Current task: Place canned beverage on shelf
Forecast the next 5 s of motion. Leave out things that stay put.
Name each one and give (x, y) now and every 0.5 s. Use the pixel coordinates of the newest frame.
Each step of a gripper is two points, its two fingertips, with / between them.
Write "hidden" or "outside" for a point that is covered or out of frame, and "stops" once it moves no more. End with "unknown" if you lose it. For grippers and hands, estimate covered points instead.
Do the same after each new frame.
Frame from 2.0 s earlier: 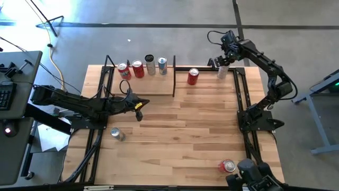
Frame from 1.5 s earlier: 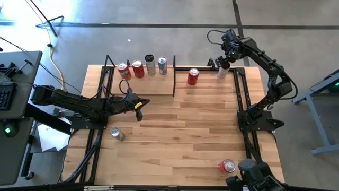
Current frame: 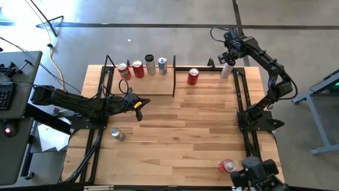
robot's right gripper: (228, 58)/(235, 55) (225, 62)/(234, 58) (225, 63)/(234, 60) (225, 65)/(234, 61) (224, 66)/(233, 61) (226, 64)/(235, 61) (225, 65)/(234, 61) (224, 68)/(232, 64) (224, 68)/(228, 66) (223, 69)/(223, 69) (222, 70)/(222, 70)

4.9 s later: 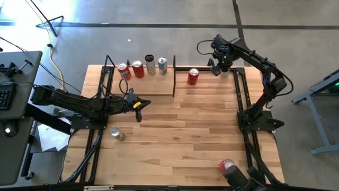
tall silver can with black lid: (225, 70) (219, 78) (213, 85) hidden hidden hidden hidden (212, 103) (208, 103) (188, 106) (166, 93)
robot's left gripper: (151, 102)/(151, 102) (151, 102)/(151, 102) (151, 102)/(151, 102) (151, 102)/(151, 102) (151, 102)/(151, 102) (151, 102)/(151, 102) (151, 102)/(151, 102) (151, 103)/(151, 103) (151, 103)/(151, 103) (150, 101)/(150, 101) (142, 96)/(142, 96)
robot's right gripper: (223, 69)/(223, 69) (221, 71)/(221, 71) (213, 82)/(213, 82) (214, 90)/(215, 85) (213, 91)/(211, 83) (211, 90)/(209, 82) (207, 97)/(207, 89) (199, 106)/(201, 99) (196, 105)/(199, 98) (183, 108)/(185, 100) (158, 105)/(161, 96)

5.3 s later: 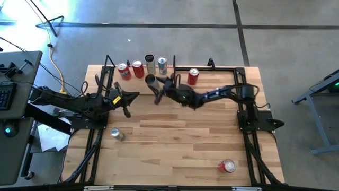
tall silver can with black lid: (153, 83) (143, 79) (146, 78) (148, 78) (149, 79) (149, 79) (149, 79) (150, 76) stops
robot's right gripper: (149, 85)/(153, 78) (139, 79)/(144, 73) (142, 78)/(148, 73) (142, 79)/(150, 72) (143, 77)/(151, 70) (144, 77)/(152, 69) (145, 86)/(146, 85) (150, 80)/(151, 80) (155, 80)/(155, 80) (155, 73)/(155, 73) (157, 82)/(157, 82)

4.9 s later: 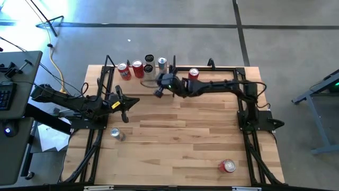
slim silver and blue can: (118, 134) (118, 134) (118, 134) (118, 134) (118, 134) (118, 134) hidden hidden hidden (145, 110) (156, 95)
robot's left gripper: (140, 99)/(140, 99) (142, 105)/(142, 105) (145, 107)/(145, 107) (142, 115)/(142, 115) (134, 123)/(135, 127) (114, 124)/(119, 134) (113, 125)/(119, 135) (111, 126)/(117, 136) (116, 129)/(119, 137) (130, 117)/(132, 124) (152, 89)/(152, 97)
robot's right gripper: (157, 76)/(157, 76) (165, 113)/(165, 113) (173, 125)/(173, 125) (175, 124)/(175, 124) (176, 125)/(176, 125) (176, 125)/(176, 125) (176, 128)/(176, 128) stops

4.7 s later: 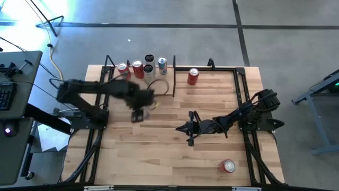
slim silver and blue can: (145, 110) (164, 85) hidden hidden hidden (163, 74) hidden (163, 74) stops
robot's left gripper: (140, 105)/(141, 113) (159, 82)/(159, 90) (159, 74)/(158, 82) (161, 71)/(160, 80) (161, 68)/(160, 77) (161, 58)/(162, 67) (167, 78)/(167, 80) (157, 103)/(157, 103) (153, 103)/(153, 103) stops
robot's right gripper: (176, 129)/(176, 129) (176, 129)/(176, 129) (176, 129)/(176, 129) (176, 129)/(176, 129) (176, 129)/(176, 129) (176, 129)/(176, 129) (177, 129)/(177, 129) (191, 108)/(191, 108) (194, 81)/(200, 76) (190, 76)/(197, 70) (188, 74)/(195, 68)

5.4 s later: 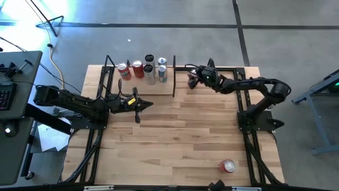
robot's right gripper: (188, 75)/(195, 69) (192, 75)/(198, 69) (191, 76)/(197, 69) (191, 74)/(196, 68) (189, 76)/(194, 69) (191, 76)/(196, 69) (189, 76)/(195, 70) (192, 74)/(198, 68) (191, 75)/(196, 69) (198, 75)/(203, 68) (200, 80)/(200, 79)

